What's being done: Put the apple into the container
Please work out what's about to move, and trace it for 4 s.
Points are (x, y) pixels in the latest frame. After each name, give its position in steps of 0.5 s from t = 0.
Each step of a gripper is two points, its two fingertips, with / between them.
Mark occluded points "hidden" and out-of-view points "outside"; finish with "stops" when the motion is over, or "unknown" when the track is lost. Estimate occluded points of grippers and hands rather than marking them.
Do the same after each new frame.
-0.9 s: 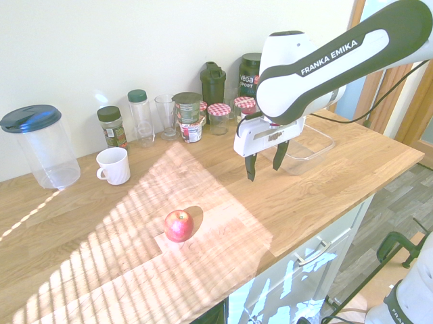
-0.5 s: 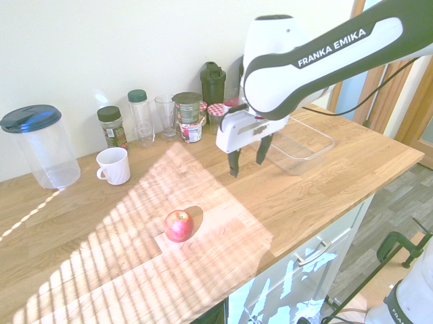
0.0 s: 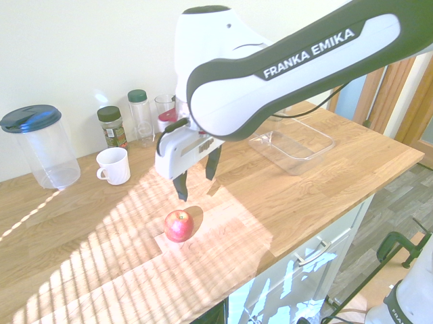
red apple: (179, 226) (179, 226) (179, 226) (179, 227) (178, 194) (211, 138) (266, 113) (298, 130) (300, 140)
robot gripper: (183, 200)/(210, 179) (171, 233)/(191, 205) (171, 238)/(189, 211) (172, 242)/(188, 215) (171, 210)/(189, 187) (203, 151)/(222, 136) (257, 123)/(276, 115) (288, 139)/(308, 131) (292, 148)/(310, 140)

